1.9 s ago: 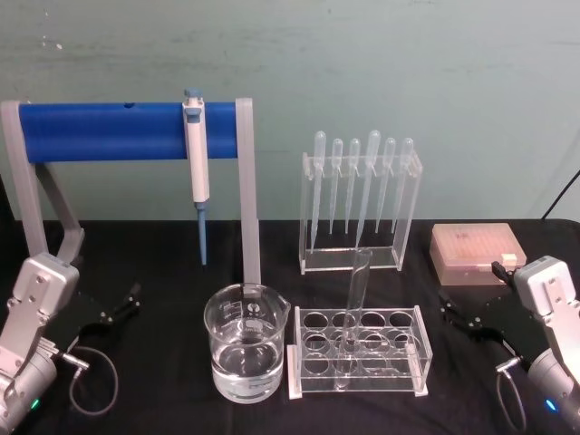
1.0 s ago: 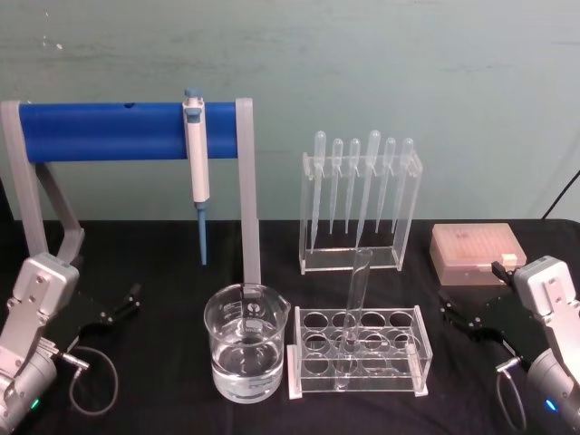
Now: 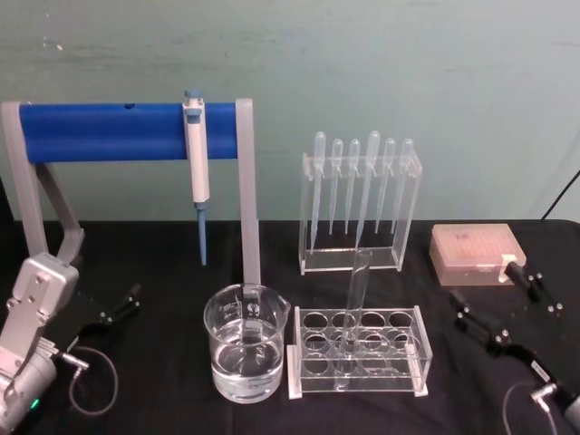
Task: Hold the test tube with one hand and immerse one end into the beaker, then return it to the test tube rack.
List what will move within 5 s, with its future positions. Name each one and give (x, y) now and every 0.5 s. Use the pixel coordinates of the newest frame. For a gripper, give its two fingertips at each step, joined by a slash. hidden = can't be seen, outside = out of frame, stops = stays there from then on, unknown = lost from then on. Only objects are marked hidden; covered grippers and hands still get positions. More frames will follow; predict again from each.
glass test tube: (353, 319) (353, 319) (353, 319) (353, 319) (353, 319) (353, 319) (354, 315) (357, 307) (352, 305) (348, 302) (345, 286)
robot's right gripper: (453, 296)/(507, 269) (405, 315)/(444, 287) (375, 316)/(409, 287) (356, 311)/(388, 283) (349, 298)/(380, 273) (347, 296)/(378, 272) (351, 291)/(373, 274) (360, 286)/(368, 280) (358, 287)/(365, 280) (343, 287)/(351, 279) (340, 271)/(349, 261)

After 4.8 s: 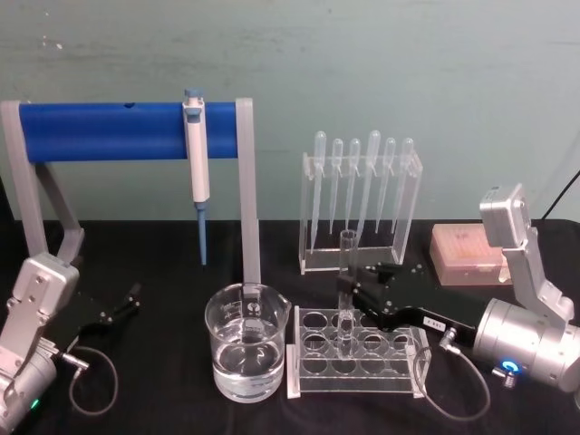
glass test tube: (346, 296) (344, 270) (336, 231) (303, 201) (269, 210) (250, 237) (249, 267) (248, 286) (247, 303) (246, 310) (246, 315)
robot's right gripper: (342, 280)/(350, 271) (337, 254)/(346, 244) (335, 214)/(344, 204) (299, 176)/(308, 166) (249, 190)/(258, 179) (243, 223)/(251, 212) (241, 254)/(248, 242) (242, 275)/(249, 263) (242, 288)/(249, 277) (240, 297)/(247, 285) (241, 300)/(249, 288)

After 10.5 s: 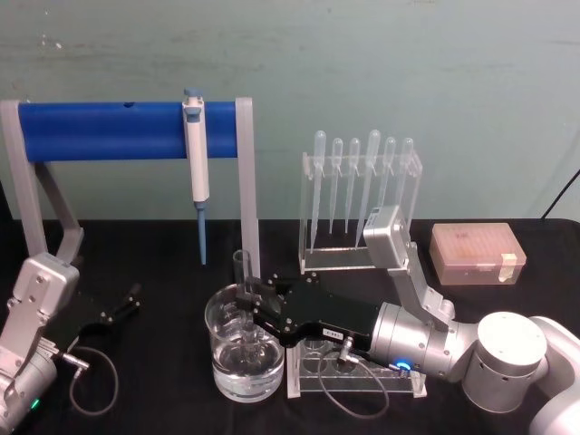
glass test tube: (246, 314) (246, 314) (246, 314) (246, 314) (246, 314) (246, 314) (246, 314) (246, 314) (246, 314) (246, 310) (248, 294)
robot's right gripper: (241, 299)/(248, 287) (241, 299)/(248, 287) (241, 299)/(248, 287) (241, 299)/(248, 287) (241, 299)/(248, 287) (241, 299)/(248, 287) (241, 299)/(248, 287) (241, 299)/(248, 287) (241, 299)/(248, 287) (240, 297)/(248, 285) (242, 280)/(249, 267)

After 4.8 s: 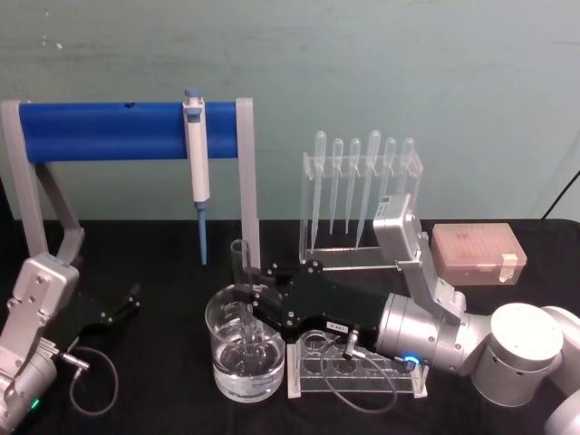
glass test tube: (245, 304) (253, 278) (278, 258) (333, 280) (387, 312) (384, 304) (377, 292) (366, 286) (355, 287) (357, 296) (359, 308)
robot's right gripper: (239, 290)/(246, 277) (246, 265)/(254, 252) (273, 247)/(280, 233) (330, 271)/(338, 256) (384, 303)/(392, 288) (383, 298)/(392, 284) (376, 284)/(384, 271) (365, 278)/(373, 265) (354, 280)/(362, 267) (355, 290)/(363, 277) (357, 301)/(365, 289)

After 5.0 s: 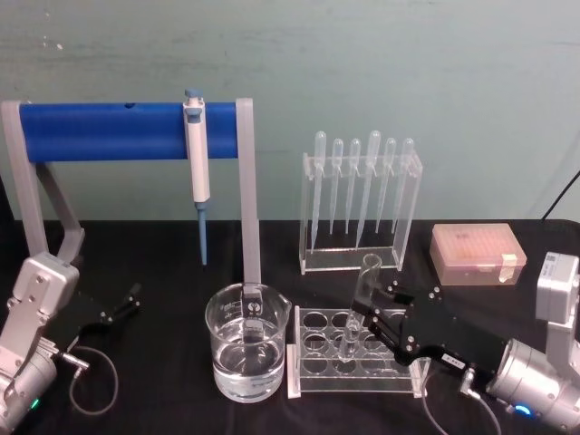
glass test tube: (359, 308) (356, 320) (353, 326) (353, 326) (355, 325) (356, 325) (356, 325) (353, 331) stops
robot's right gripper: (357, 301)/(365, 289) (352, 316)/(360, 303) (350, 323)/(357, 310) (351, 322)/(359, 308) (352, 320)/(360, 307) (355, 320)/(363, 307) (355, 320)/(363, 308) (352, 323)/(364, 304) (343, 336)/(370, 293) (339, 338)/(372, 283) (354, 322)/(393, 263)

